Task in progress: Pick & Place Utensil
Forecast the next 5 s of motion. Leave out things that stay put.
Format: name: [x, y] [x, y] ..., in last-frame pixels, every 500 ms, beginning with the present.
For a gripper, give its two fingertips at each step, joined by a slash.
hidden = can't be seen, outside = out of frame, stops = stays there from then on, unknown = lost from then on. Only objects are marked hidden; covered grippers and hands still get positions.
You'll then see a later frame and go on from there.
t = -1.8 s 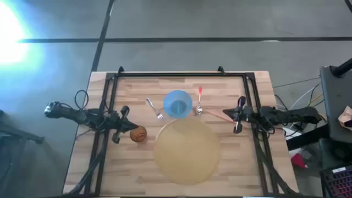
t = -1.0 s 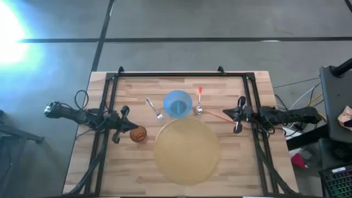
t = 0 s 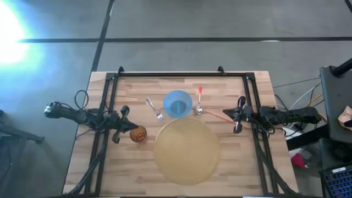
robot's left gripper: [138, 128]/[138, 128] [138, 128]/[138, 128] [138, 128]/[138, 128] [138, 128]/[138, 128] [138, 128]/[138, 128] [139, 122]/[139, 125] [133, 105]/[133, 112] [132, 101]/[134, 106] [130, 107]/[132, 112] [129, 119]/[132, 123] [131, 120]/[134, 125]

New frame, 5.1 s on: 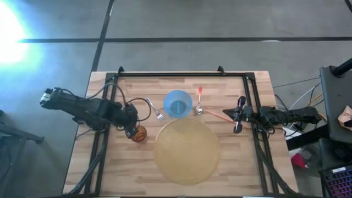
patterned wooden cup: [139, 134] [139, 134] [139, 134] [139, 134] [138, 135] [138, 136] [146, 136] [160, 134] [161, 136] [162, 138] [162, 139]
robot's left gripper: [131, 121]/[134, 126] [133, 122]/[136, 127] [135, 124]/[137, 130] [136, 125]/[138, 130] [134, 127]/[136, 131] [135, 130]/[135, 131] [144, 130]/[144, 130] [155, 124]/[155, 124] [156, 127]/[156, 127] [159, 132]/[159, 132] [158, 134]/[158, 134]

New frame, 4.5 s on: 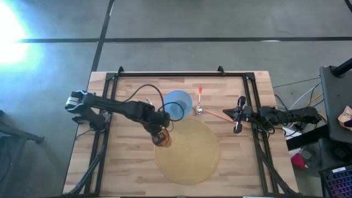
robot's left gripper: [159, 132]/[159, 132] [158, 134]/[158, 134] [159, 133]/[159, 134] [158, 132]/[159, 135] [158, 131]/[160, 136] [159, 128]/[161, 134] [160, 124]/[160, 131] [162, 122]/[161, 128] [166, 120]/[165, 127] stops
robot's right gripper: [223, 111]/[223, 111] [223, 111]/[223, 111] [223, 111]/[223, 111] [223, 111]/[223, 111] [223, 111]/[223, 111] [223, 111]/[223, 111] [223, 111]/[223, 111] [223, 111]/[223, 111] [229, 106]/[229, 106] [233, 106]/[233, 102] [223, 105]/[224, 97]

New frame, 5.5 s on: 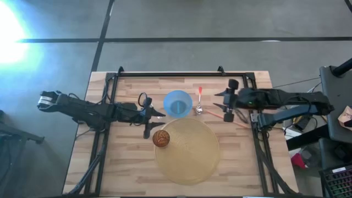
blue plastic bowl: [178, 104] [178, 104] [178, 104] [178, 104] [178, 104] [178, 104] [182, 104] [186, 114] [189, 133] [188, 149] [188, 156]
robot's right gripper: [213, 103]/[214, 96] [202, 108]/[202, 101] [192, 115]/[190, 109] [186, 119]/[184, 114] [183, 121]/[181, 115] [183, 118]/[183, 116] [185, 117]/[185, 117] [192, 126]/[192, 126] [200, 152]/[200, 152] [200, 164]/[200, 164] [200, 169]/[200, 169]

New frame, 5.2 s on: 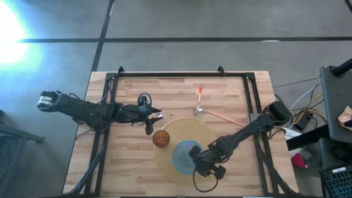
robot's left gripper: [161, 111]/[163, 117] [161, 111]/[163, 117] [161, 111]/[163, 117] [161, 111]/[163, 117] [161, 111]/[163, 117] [158, 103]/[161, 108] [156, 98]/[160, 103] [147, 102]/[151, 107] [145, 106]/[148, 111] [146, 113]/[148, 119] [147, 112]/[148, 118]
robot's right gripper: [201, 169]/[201, 169] [201, 169]/[201, 169] [202, 170]/[200, 168] [206, 169]/[202, 165] [207, 151]/[205, 147] [208, 136]/[207, 133] [212, 117]/[212, 114] [216, 109]/[217, 106] [220, 116]/[222, 112] [220, 120]/[222, 115] [220, 120]/[222, 117]

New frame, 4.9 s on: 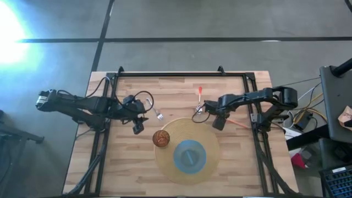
pink chopsticks: [227, 119] [229, 116] [231, 113] [226, 112] [211, 114] [195, 116] [183, 117] [173, 117] stops
robot's left gripper: [146, 112]/[148, 118] [147, 112]/[148, 118] [148, 112]/[149, 118] [156, 110]/[157, 116] [165, 111]/[166, 118] [169, 110]/[170, 117] [168, 111]/[169, 117] [169, 112]/[169, 119] [168, 111]/[168, 118] [168, 114]/[168, 114] [168, 113]/[168, 113]
robot's right gripper: [220, 120]/[222, 116] [221, 117]/[221, 116] [222, 114]/[222, 114] [220, 112]/[220, 112] [205, 114]/[205, 114] [193, 115]/[193, 115] [182, 118]/[182, 118] [174, 118]/[174, 118] [167, 117]/[167, 117] [167, 118]/[167, 118] [170, 119]/[170, 117]

